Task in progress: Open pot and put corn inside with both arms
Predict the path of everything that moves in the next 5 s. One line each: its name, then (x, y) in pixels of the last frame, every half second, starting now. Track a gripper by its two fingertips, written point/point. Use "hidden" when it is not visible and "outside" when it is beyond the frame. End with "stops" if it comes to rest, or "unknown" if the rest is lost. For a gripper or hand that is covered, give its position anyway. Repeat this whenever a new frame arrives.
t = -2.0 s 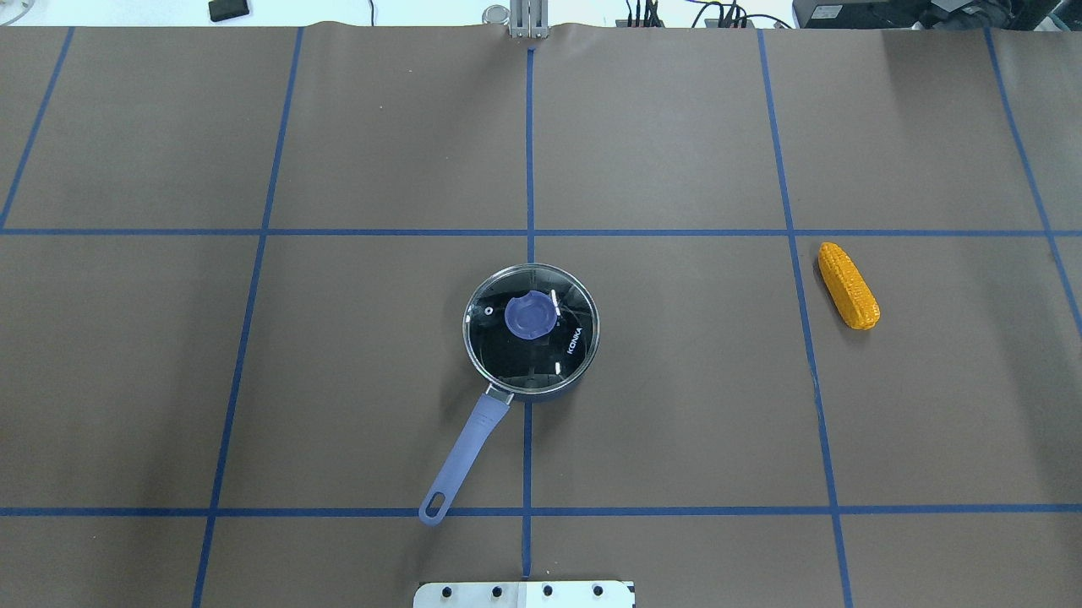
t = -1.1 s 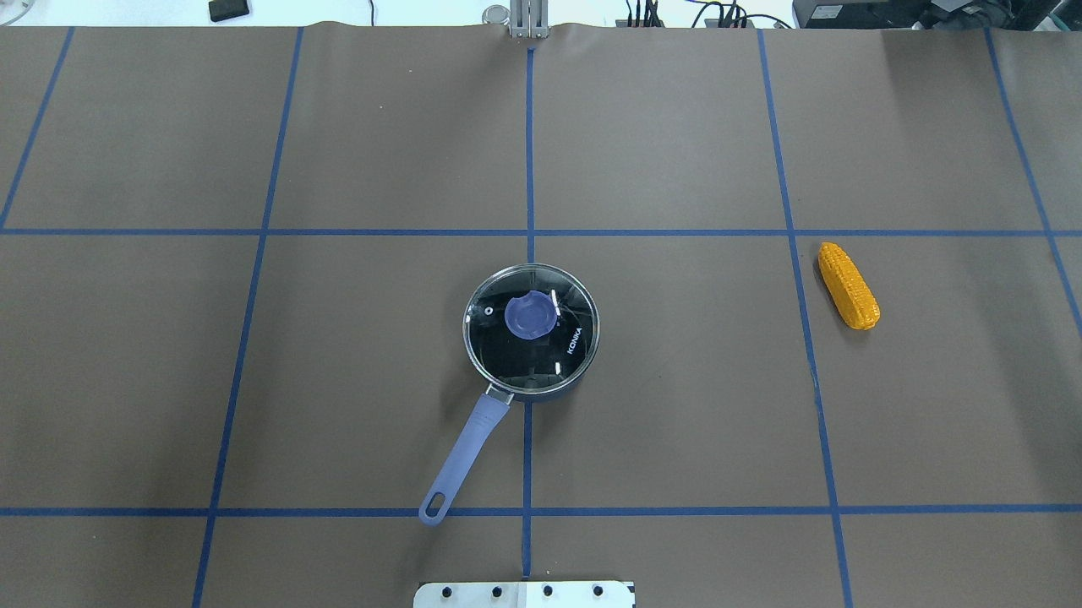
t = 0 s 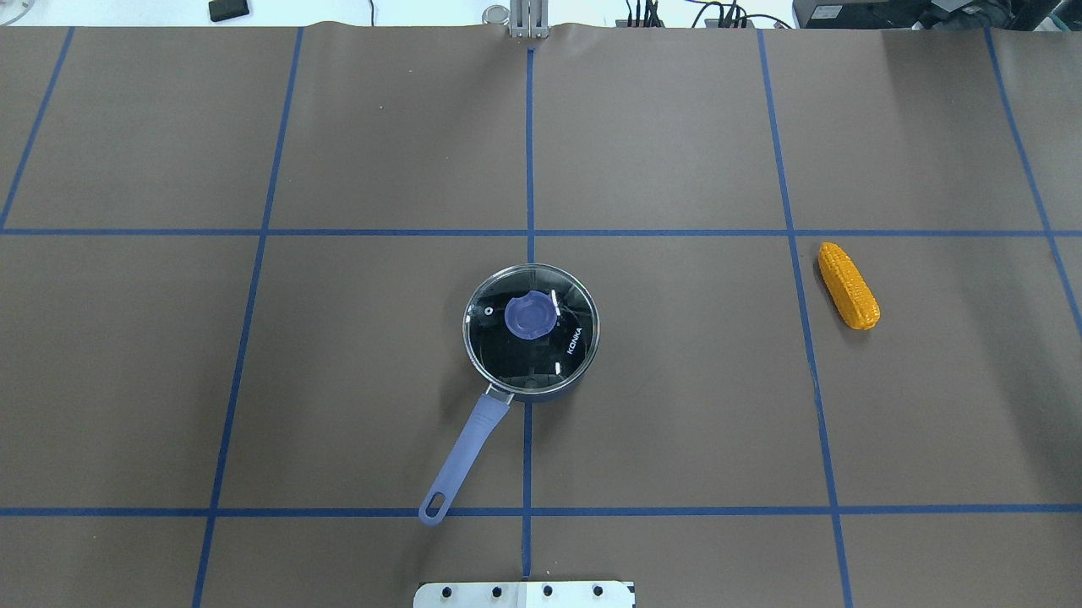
glass lid with blue knob: (531, 328) (531, 328) (531, 328) (531, 328) (531, 328) (531, 328) (531, 328) (535, 328) (524, 312) (374, 267) (177, 256)
robot's left gripper: outside outside/(9, 129) (155, 161)/(225, 160) (333, 230)/(410, 224) (453, 296)/(529, 288) (505, 305)/(576, 296) (502, 309)/(571, 301) (512, 315)/(564, 310) (500, 295)/(551, 290) (351, 238)/(404, 246) (148, 225)/(195, 245)
robot's right gripper: outside (1079, 181)/outside (987, 209)/(1053, 208) (956, 226)/(1021, 222) (947, 231)/(1011, 227) stops

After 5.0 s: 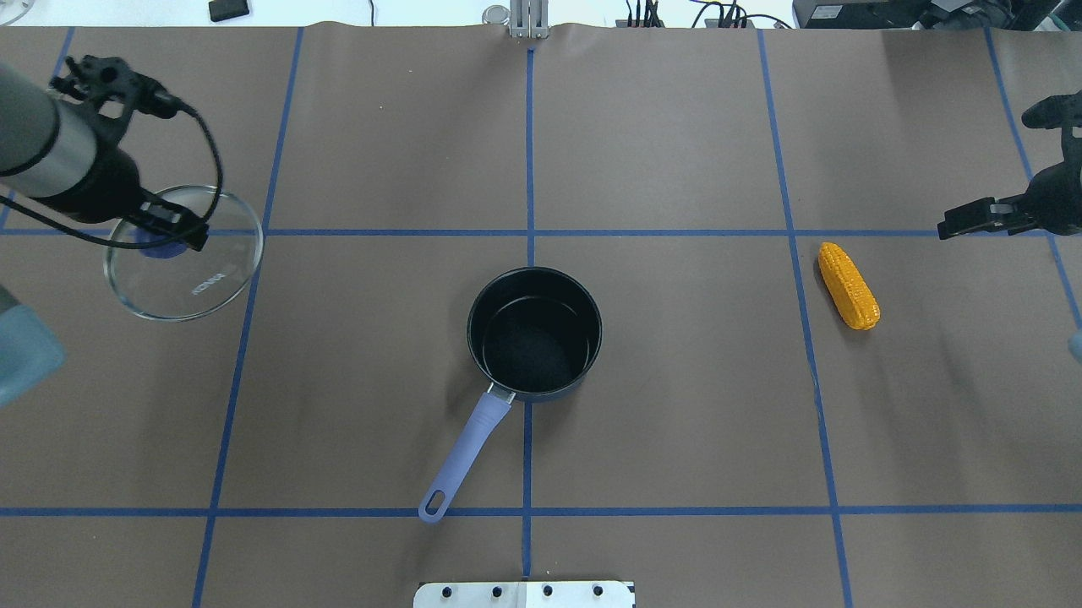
glass lid with blue knob: (184, 253) (108, 290) (89, 311) (87, 317) (100, 317) stops
yellow corn cob: (849, 285) (849, 285) (849, 285) (849, 285) (849, 285) (849, 285) (849, 285) (849, 285) (847, 285) (841, 281) (755, 270)
robot's left gripper: (158, 223)/(205, 242) (67, 273)/(104, 296) (56, 292)/(90, 315) (66, 291)/(97, 314) (57, 277)/(102, 310) outside outside outside stops
robot's right gripper: (943, 232)/(1007, 228) (943, 232)/(1007, 228) (943, 233)/(1007, 228) (943, 233)/(1007, 228) (942, 233)/(1006, 228) (939, 234)/(1003, 229) (916, 240)/(977, 233) (851, 279)/(910, 268) (823, 304)/(872, 293) (828, 301)/(851, 297) (793, 244)/(818, 241)

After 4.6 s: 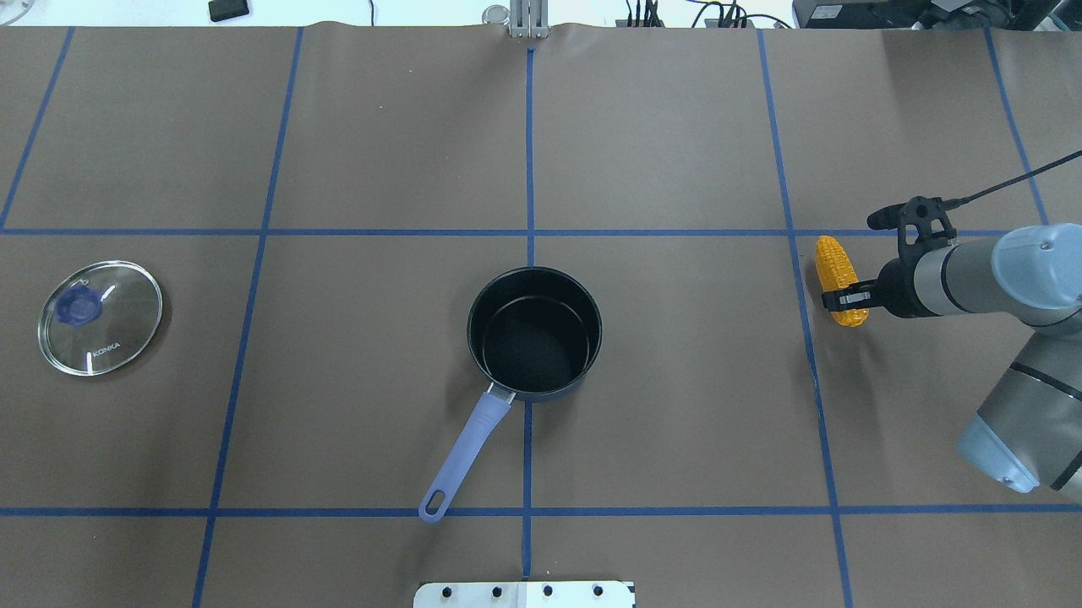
yellow corn cob: (840, 280) (742, 268) (644, 257) (585, 277) (554, 320) (536, 345) stops
robot's right gripper: (827, 298)/(850, 293) (780, 235)/(805, 232) (640, 237)/(668, 238) (541, 309)/(570, 308) (519, 298)/(579, 298) (638, 150)/(708, 146) (901, 70)/(967, 53) outside outside stops

